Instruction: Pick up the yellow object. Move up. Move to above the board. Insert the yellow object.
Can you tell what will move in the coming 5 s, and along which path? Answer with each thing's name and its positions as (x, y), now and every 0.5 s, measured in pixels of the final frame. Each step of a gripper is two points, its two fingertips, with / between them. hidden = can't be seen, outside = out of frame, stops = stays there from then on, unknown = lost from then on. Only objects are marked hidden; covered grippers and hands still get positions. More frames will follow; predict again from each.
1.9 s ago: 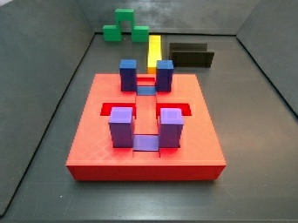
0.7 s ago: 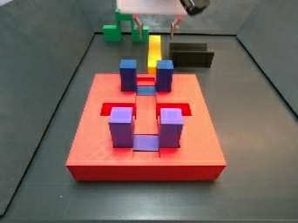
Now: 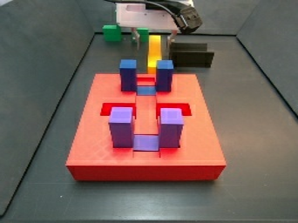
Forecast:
yellow bar: (155, 54) (155, 54) (153, 54) (151, 54) (149, 54) (149, 53) (149, 27) hidden hidden hidden hidden
gripper: (167, 51)/(140, 49) (165, 55)/(138, 53) (156, 58)/(144, 57) (157, 59)/(146, 58) (155, 59)/(143, 58) (154, 59)/(143, 57) (156, 37)/(143, 36) outside outside outside outside

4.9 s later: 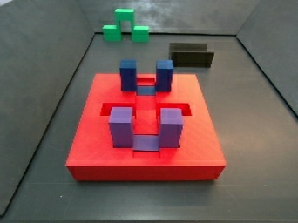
yellow bar: hidden hidden hidden (156, 70) (153, 78) (149, 83) (147, 87) (146, 89) (148, 90) (149, 91) (148, 97)
gripper: outside outside (165, 30)/(137, 29) (167, 71)/(143, 70) (162, 76)/(139, 75) (157, 79)/(135, 78) (157, 81)/(134, 80) (155, 83)/(133, 82) (156, 83)/(133, 81) (158, 84)/(136, 83) (157, 88)/(135, 87)

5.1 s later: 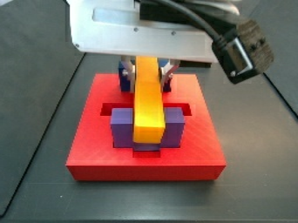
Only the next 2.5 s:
yellow bar: (148, 98) (148, 107) (148, 113) (149, 113) (149, 114) (149, 116)
gripper: (157, 91)/(135, 90) (156, 99)/(135, 98) (156, 108)/(136, 107) (156, 107)/(136, 106) (157, 108)/(137, 107) (156, 109)/(136, 109)

